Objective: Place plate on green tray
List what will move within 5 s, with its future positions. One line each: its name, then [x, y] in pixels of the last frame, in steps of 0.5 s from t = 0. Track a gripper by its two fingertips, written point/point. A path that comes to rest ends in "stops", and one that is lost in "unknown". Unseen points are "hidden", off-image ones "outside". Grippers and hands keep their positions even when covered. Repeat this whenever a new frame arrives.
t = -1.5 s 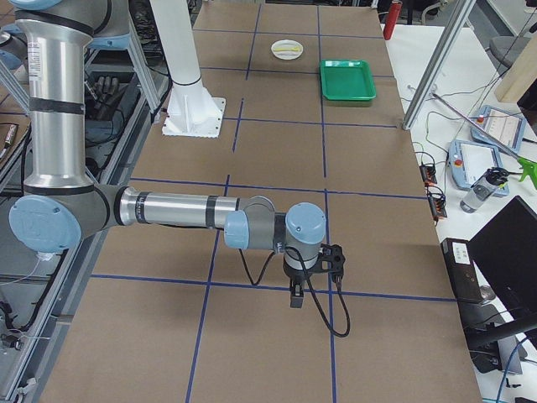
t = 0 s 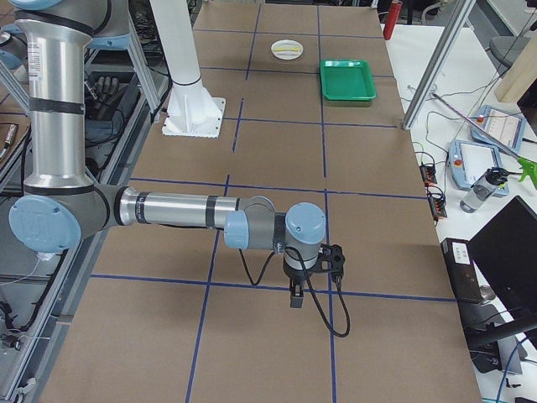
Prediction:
white plate with yellow utensil: [287, 50] [287, 50] [287, 50] [287, 50] [287, 50] [287, 50] [288, 50] [290, 50] [290, 50] [293, 50] [298, 51]
right gripper: outside outside outside [300, 13]/[300, 10] [296, 24]/[296, 21] [293, 35]/[293, 32] [291, 41]/[291, 38] [289, 42]/[289, 40] [289, 42]/[289, 40] [292, 42]/[292, 40] [298, 42]/[298, 40]

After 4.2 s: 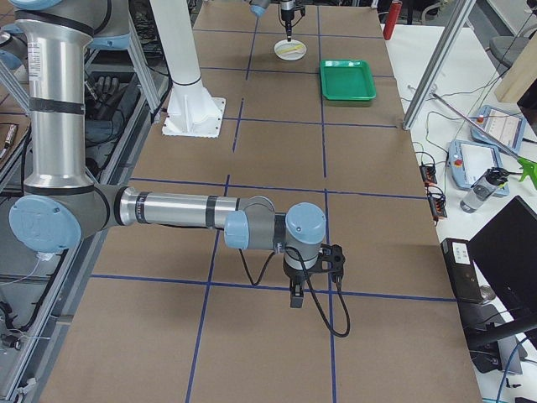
white plate with yellow utensil: [290, 50] [295, 51] [301, 52] [311, 55] [325, 61] [339, 66] [341, 71] [341, 76] stops
right gripper: [289, 42]/[289, 40] [294, 42]/[294, 40] [300, 42]/[300, 40] [311, 45]/[311, 43] [326, 50]/[326, 48] [342, 55]/[342, 53] [343, 60]/[343, 58] [343, 66]/[343, 63] [342, 69]/[342, 66] outside outside

